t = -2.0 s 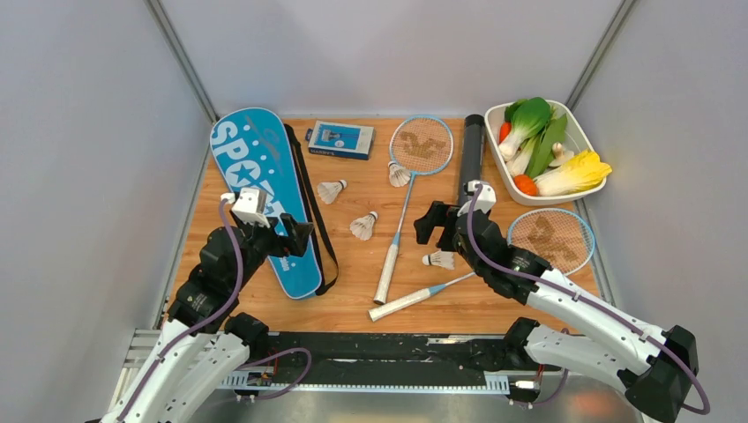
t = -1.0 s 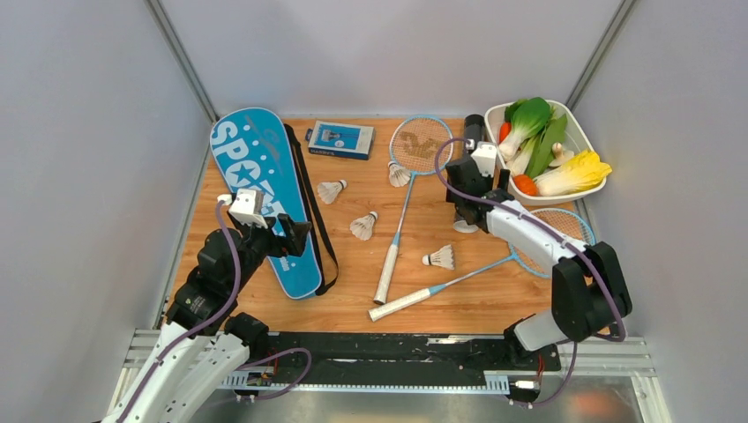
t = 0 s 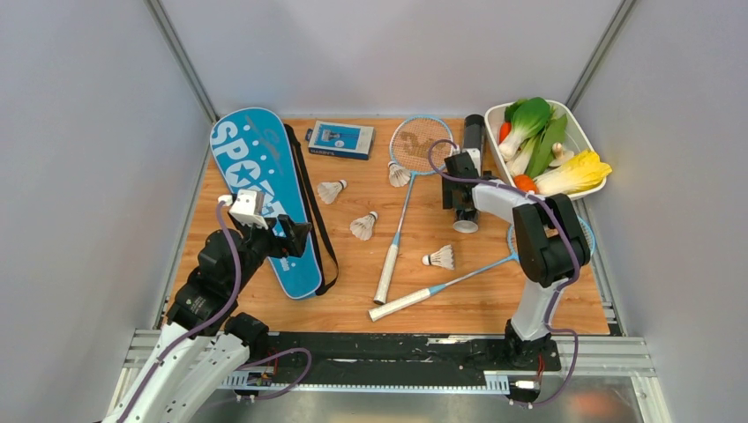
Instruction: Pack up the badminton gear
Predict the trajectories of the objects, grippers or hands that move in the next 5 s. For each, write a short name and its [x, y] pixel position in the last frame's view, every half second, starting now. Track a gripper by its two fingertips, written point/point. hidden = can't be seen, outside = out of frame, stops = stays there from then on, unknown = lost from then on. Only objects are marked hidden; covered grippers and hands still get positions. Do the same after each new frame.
black shuttlecock tube: [470, 172] [474, 163] [461, 156] [363, 182] [335, 197] [335, 198] [326, 215] [332, 217] [318, 215] [320, 227] [323, 237]
clear plastic tube lid: [475, 118] [477, 106] [456, 81] [321, 95] [290, 106] [294, 104] [275, 130] [289, 129] [307, 134] [341, 159] [368, 186]
robot's left gripper: [278, 218]/[309, 223] [278, 220]/[311, 224] [304, 211]/[331, 217] [337, 191]/[353, 204] [338, 192]/[347, 207] [340, 191]/[344, 204] [340, 198]/[349, 211] [336, 200]/[342, 210] [317, 201]/[335, 216] [326, 222]/[344, 242] [322, 223]/[339, 248]
robot's right gripper: [455, 204]/[482, 203] [461, 192]/[485, 192] [445, 197]/[468, 198] [375, 242]/[390, 227] [351, 261]/[363, 242] [345, 265]/[355, 246] [347, 280]/[355, 260] [350, 281]/[358, 261] [362, 237]/[389, 215] [380, 188]/[406, 173] [366, 188]/[383, 173]

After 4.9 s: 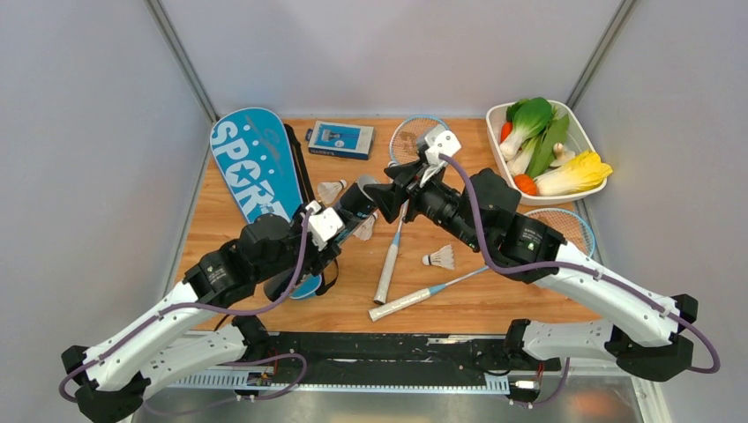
clear plastic tube lid: [368, 186] [368, 188] [366, 190] [373, 185] [381, 184] [386, 183] [384, 191] [382, 199] [383, 200] [382, 200] [390, 192]
robot's right gripper: [366, 186]/[384, 170] [358, 208]/[367, 195] [362, 201]/[362, 201] [371, 194]/[371, 194] [381, 192]/[381, 192] [385, 192]/[385, 192] [404, 174]/[404, 174] [385, 192]/[389, 183] [376, 208]/[379, 200] [376, 205]/[376, 205] [400, 180]/[400, 180]

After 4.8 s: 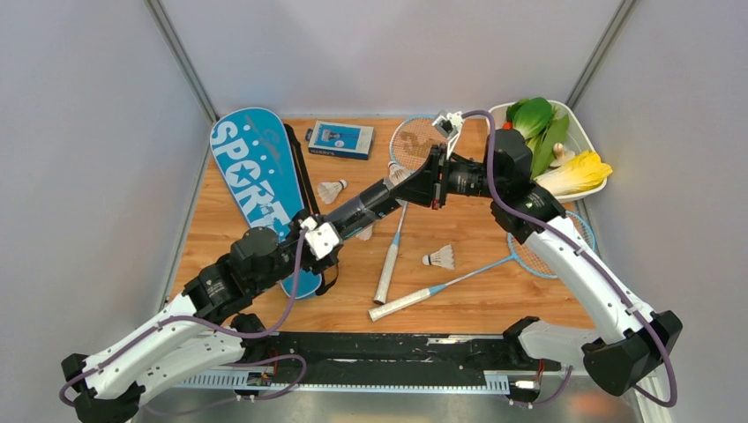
black shuttlecock tube: [333, 229] [329, 233] [330, 239] [331, 245] [331, 244] [331, 244] [329, 246] [327, 248] stops
clear plastic tube lid: [392, 190] [386, 196] [388, 203] [391, 209] [391, 208] [401, 207] [426, 206] [451, 206] [462, 215] stops
robot's left gripper: [325, 217]/[341, 242] [319, 223]/[336, 248] [329, 230]/[343, 256] [330, 234]/[343, 260] [329, 235]/[342, 261] [329, 227]/[343, 254] [322, 228]/[337, 255] [328, 230]/[343, 257] stops
robot's right gripper: [391, 191]/[391, 191] [405, 180]/[405, 178] [397, 211]/[399, 200] [390, 223]/[390, 214] [388, 222]/[388, 222] [395, 211]/[395, 211] [409, 191]/[409, 191] [440, 177]/[440, 177] [457, 210]/[462, 211] [439, 219]/[455, 220] [436, 250]/[453, 250]

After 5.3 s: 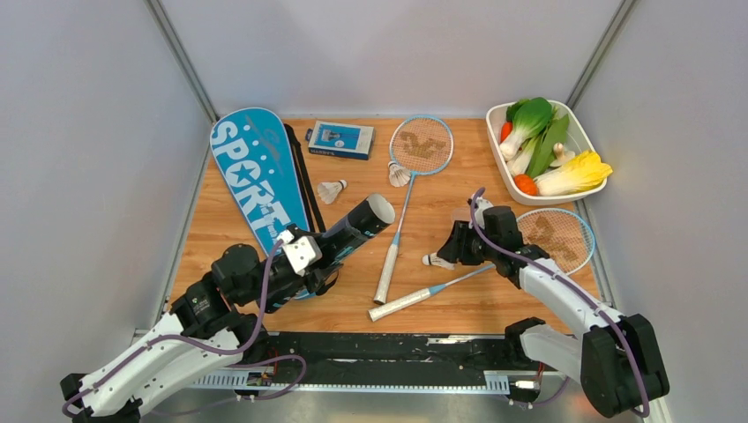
white feather shuttlecock: [439, 259] [433, 247] [426, 233] [420, 218] [411, 220] [401, 225] [392, 230] [386, 231] [390, 228] hidden hidden
robot's left gripper: [329, 236]/[343, 263] [329, 236]/[344, 263] [333, 238]/[347, 264] [341, 244]/[352, 272] [346, 245]/[355, 273] [347, 245]/[356, 274] [343, 244]/[353, 272] stops
robot's right gripper: [438, 254]/[448, 254] [440, 238]/[440, 238] [445, 172]/[445, 172] [434, 212]/[434, 212] [421, 230]/[421, 230] [401, 236]/[401, 236] [400, 233]/[400, 233] [393, 233]/[394, 232] [401, 226]/[401, 226] [393, 231]/[393, 231] [390, 232]/[393, 225]

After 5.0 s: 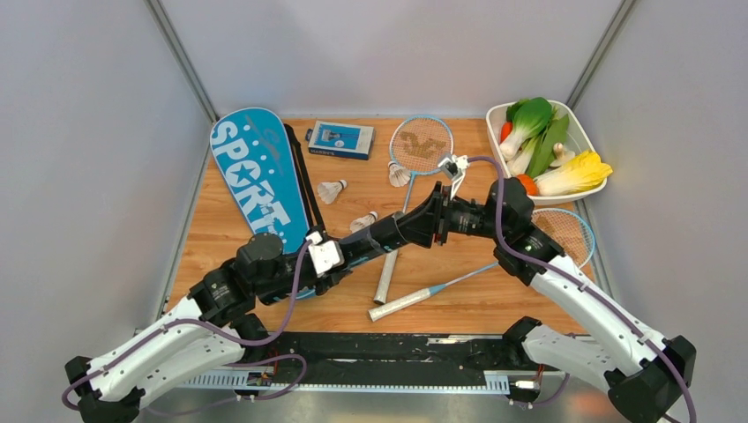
black shuttlecock tube: [333, 257] [324, 241] [308, 231] [292, 224] [292, 223] [297, 226] [318, 241] [323, 247] [326, 251] stops
white feather shuttlecock: hidden [375, 204] [343, 190] [312, 179] [311, 178] [322, 182] [364, 206] [375, 223] hidden hidden hidden
white feather shuttlecock: [363, 226] [363, 226] [363, 226] [363, 226] hidden [376, 185] [413, 172] [406, 222] [398, 235] hidden hidden
robot's left gripper: [341, 242]/[351, 270] [325, 227]/[341, 253] [299, 214]/[322, 237] [285, 210]/[311, 231] [284, 210]/[310, 230] [291, 212]/[315, 233] [318, 226]/[335, 252] [322, 232]/[336, 259] [330, 235]/[340, 264] stops
robot's right gripper: [390, 232]/[393, 224] [407, 200]/[419, 190] [402, 208]/[423, 207] [363, 229]/[384, 222] [370, 226]/[375, 225] [384, 188]/[384, 188] [425, 168]/[425, 168] [421, 214]/[421, 214] [409, 227]/[409, 227] [390, 232]/[390, 232] [382, 232]/[382, 231]

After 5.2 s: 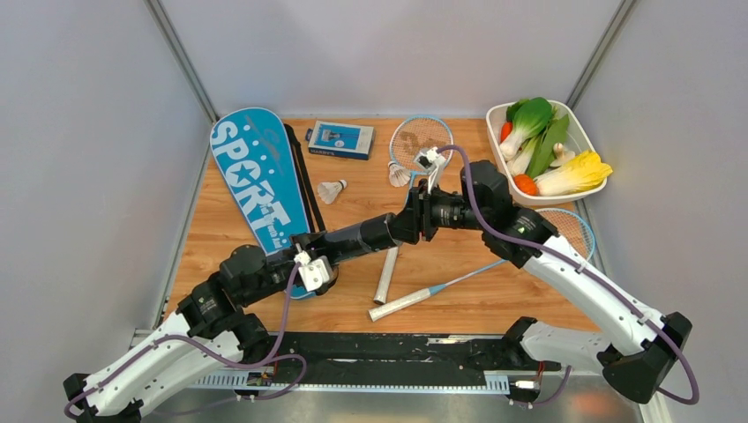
black shuttlecock tube: [330, 248] [315, 242] [303, 237] [299, 236] [299, 236] [300, 235] [304, 236] [310, 239] [318, 241] [325, 243] [328, 244]
white feather shuttlecock: hidden [370, 216] [346, 203] [337, 202] [338, 202] [339, 201] [347, 203] [360, 206] [372, 215] [380, 223] [383, 228]
white feather shuttlecock: [399, 173] [399, 173] [399, 173] [399, 173] [399, 173] [399, 173] [406, 159] [419, 134] [425, 170] [420, 206] [414, 221]
robot's left gripper: [329, 234]/[339, 262] [318, 226]/[333, 253] [293, 216]/[315, 240] [295, 218]/[317, 241] [296, 218]/[318, 242] [297, 217]/[319, 242] [299, 217]/[321, 241] [309, 222]/[328, 246] [316, 229]/[331, 254] [322, 230]/[334, 257] [324, 233]/[334, 261]
robot's right gripper: [381, 231]/[387, 225] [407, 216]/[415, 207] [413, 178]/[429, 179] [393, 182]/[407, 190] [385, 166]/[396, 173] [393, 175]/[395, 176] [400, 154]/[400, 154] [419, 143]/[419, 143] [433, 189]/[433, 189] [432, 224]/[432, 224] [411, 243]/[411, 243]

